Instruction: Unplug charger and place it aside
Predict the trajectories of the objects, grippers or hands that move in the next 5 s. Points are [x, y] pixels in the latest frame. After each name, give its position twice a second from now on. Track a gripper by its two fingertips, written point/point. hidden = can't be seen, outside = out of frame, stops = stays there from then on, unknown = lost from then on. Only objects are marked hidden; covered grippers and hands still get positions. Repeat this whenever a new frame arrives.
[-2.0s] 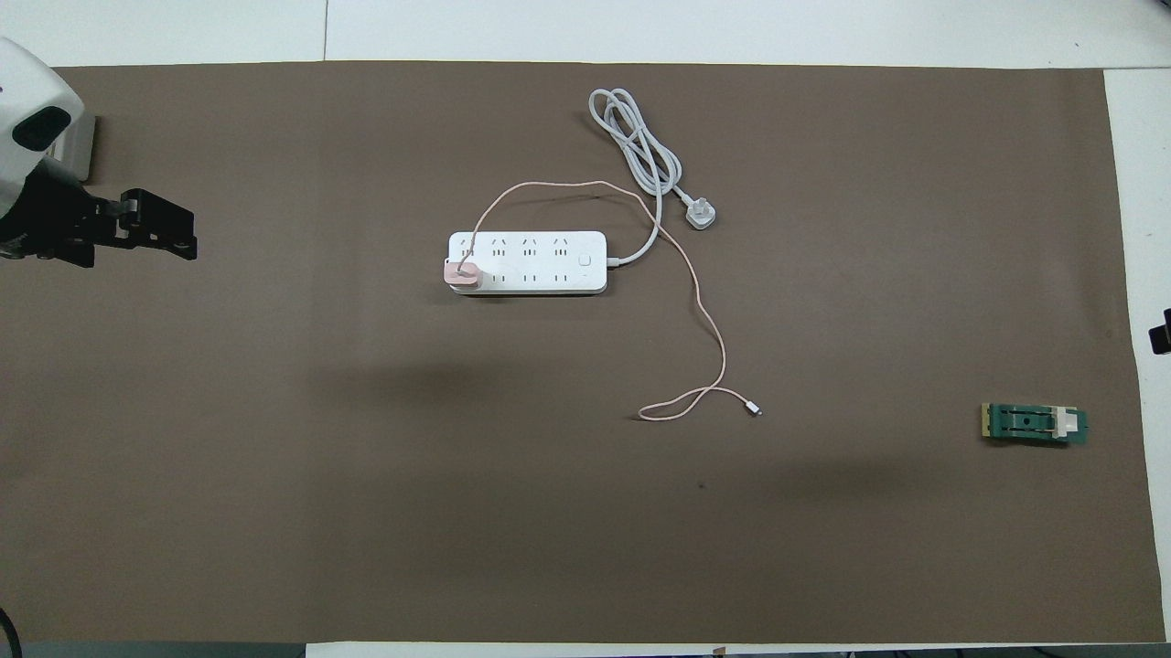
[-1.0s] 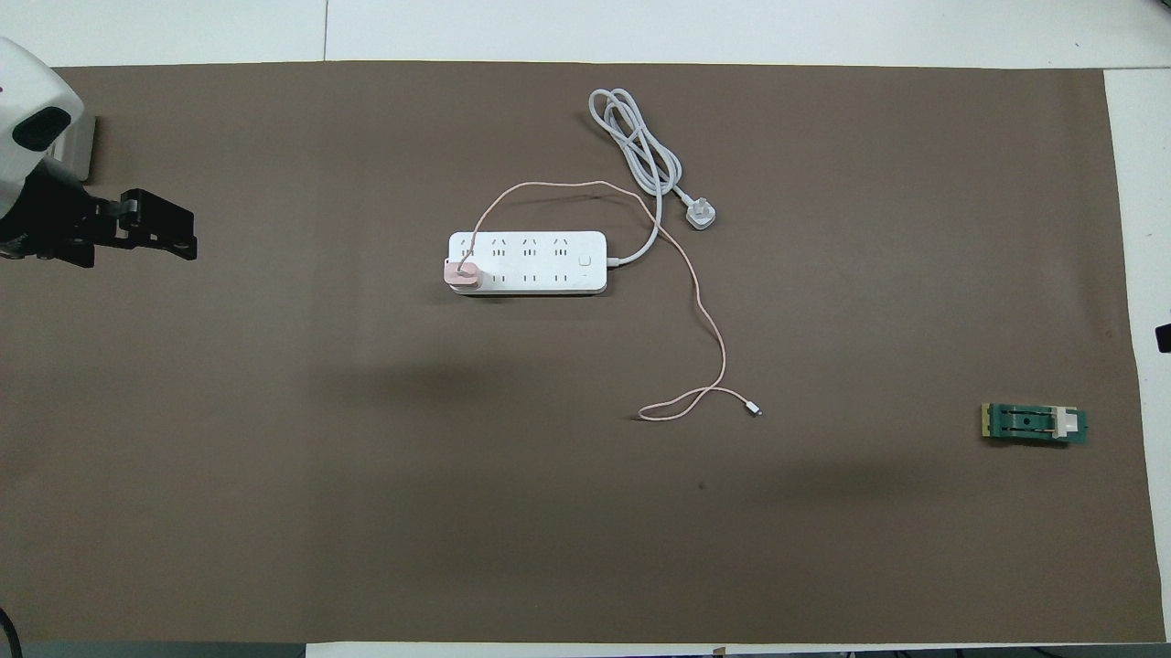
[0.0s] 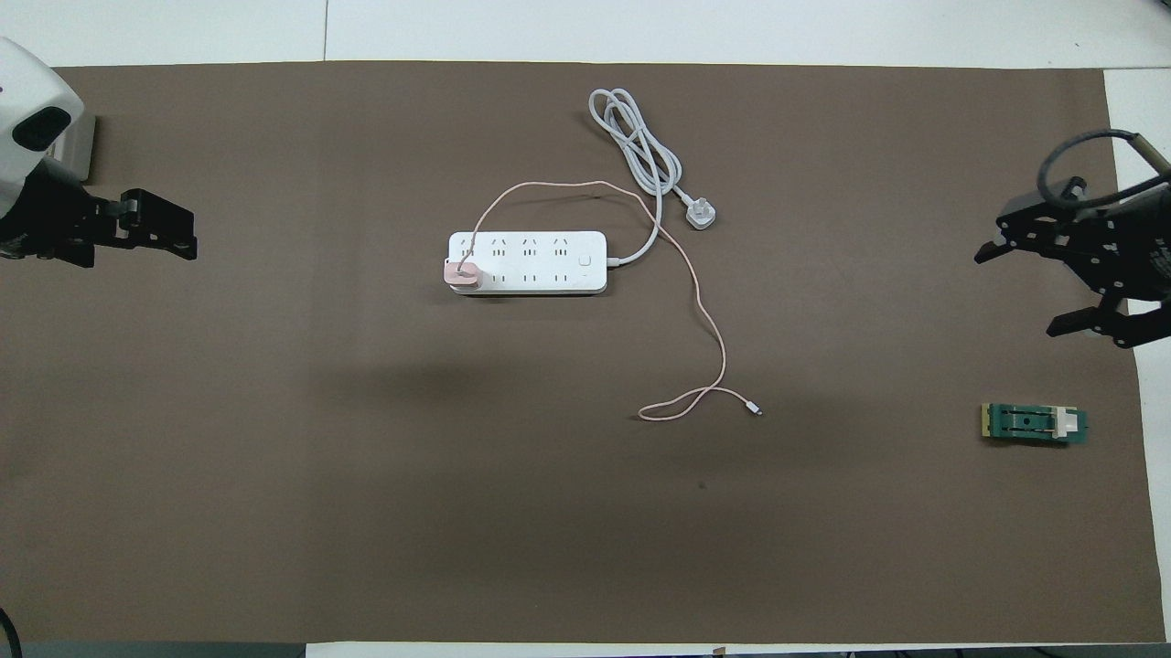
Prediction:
robot's left gripper: [186, 247]/[89, 255] [186, 247]/[89, 255] [186, 247]/[89, 255] [194, 228]/[100, 258] [271, 204]/[211, 276] [329, 193]/[318, 277] [372, 205]/[380, 281] [426, 223]/[436, 293] [443, 223]/[454, 290] stops
robot's right gripper: [1052, 322]/[982, 256] [866, 277]/[833, 198] [746, 260]/[737, 184] [664, 263]/[664, 194] [616, 291]/[612, 224] [596, 309]/[592, 245] [601, 310]/[596, 248] [604, 307]/[597, 245] [598, 307]/[590, 247] [595, 296]/[587, 235] [601, 291]/[594, 230]

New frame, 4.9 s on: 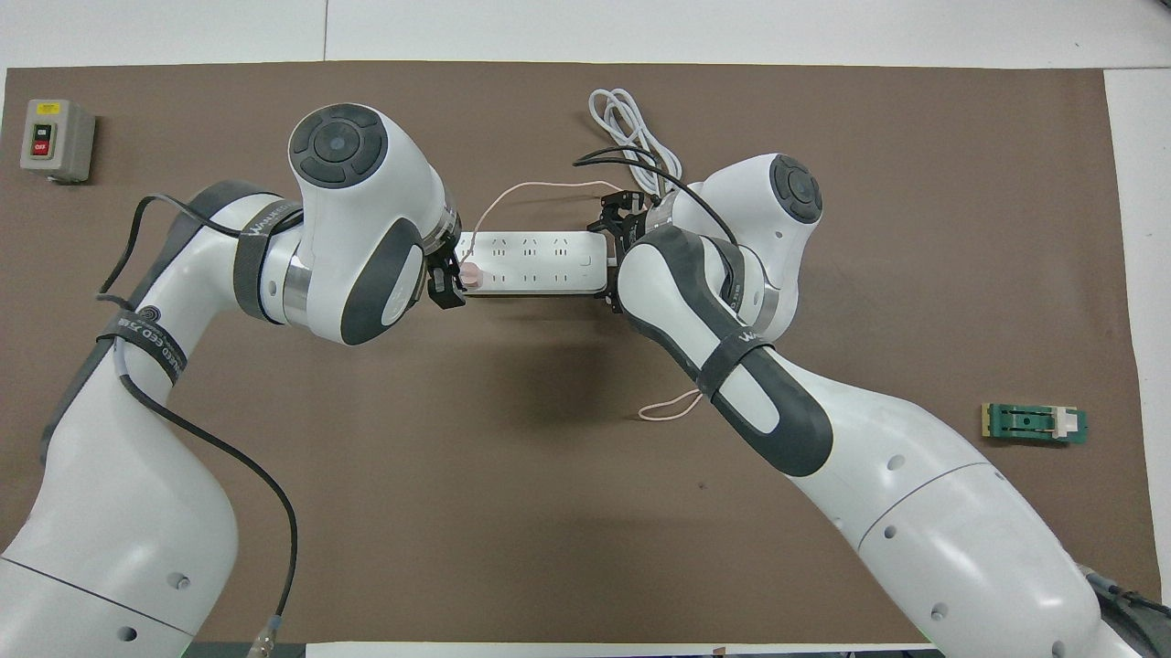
pink charger with cable: [463, 274] [463, 274] [463, 274] hidden hidden hidden hidden hidden [445, 272] [397, 250] [292, 221]
robot's left gripper: [444, 219]/[457, 284] [446, 223]/[458, 287] [453, 240]/[464, 303] [466, 256]/[473, 301] [466, 265]/[469, 286] [466, 265]/[469, 286] [466, 265]/[468, 286] [463, 264]/[465, 286] [454, 270]/[455, 294] [402, 231]/[401, 256] [298, 206]/[293, 232]

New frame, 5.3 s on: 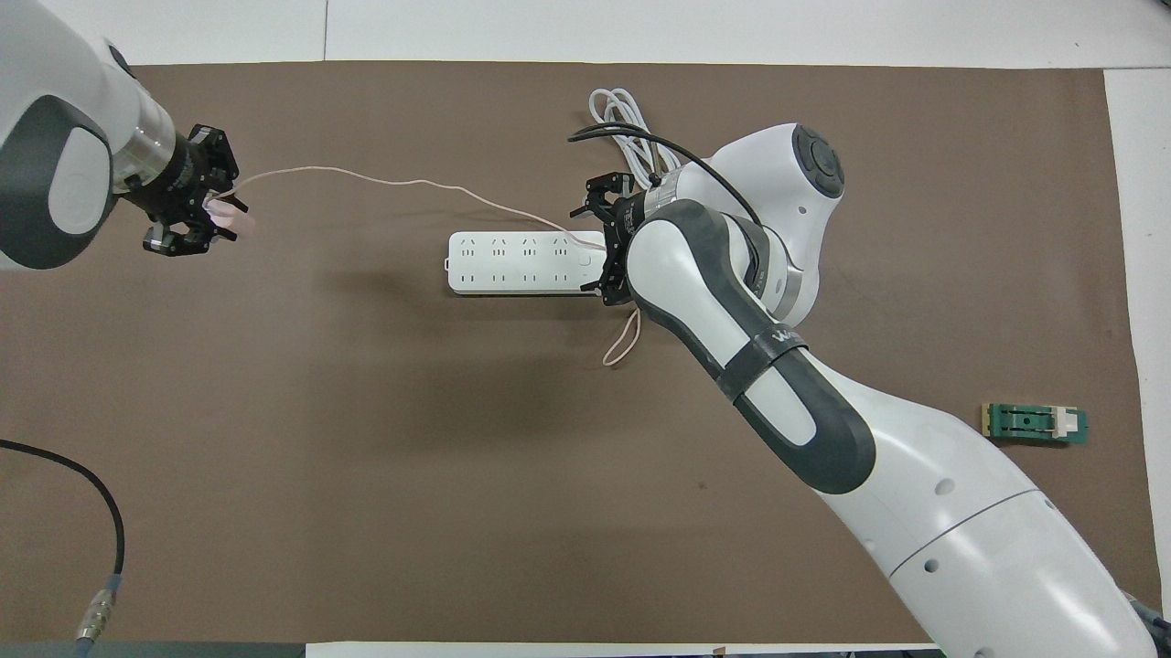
pink charger with cable: [227, 212] [136, 225] [113, 290] [203, 351] [233, 409] [239, 422] [239, 430] [227, 440] stops
robot's left gripper: [238, 209]/[228, 233] [149, 222]/[126, 239] [119, 293]/[92, 295] [212, 356]/[192, 358] [241, 411]/[223, 414] [250, 422]/[232, 424] [254, 423]/[225, 427] [199, 433]/[142, 440] [144, 391]/[82, 399] [91, 320]/[22, 342] [105, 275]/[25, 310]
robot's right gripper: [588, 284]/[578, 219] [649, 257]/[637, 184] [746, 232]/[729, 153] [863, 219]/[827, 145] [997, 202]/[925, 163] [1097, 209]/[1005, 206] outside/[1082, 278] outside/[1095, 291] outside/[1098, 293] outside/[1098, 294] outside/[1090, 293]

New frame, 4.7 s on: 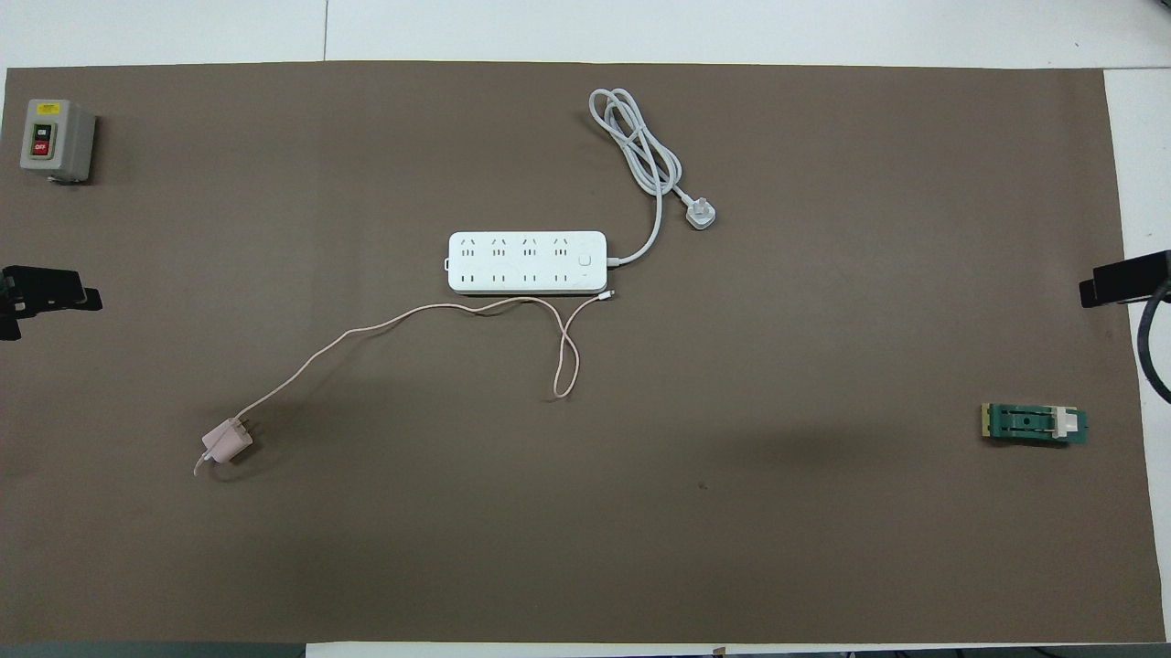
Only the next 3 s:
robot's left gripper: [88, 298]/[12, 327] [120, 277]/[36, 310] [108, 288]/[20, 321] [121, 288]/[26, 313] [155, 287]/[58, 302] stops

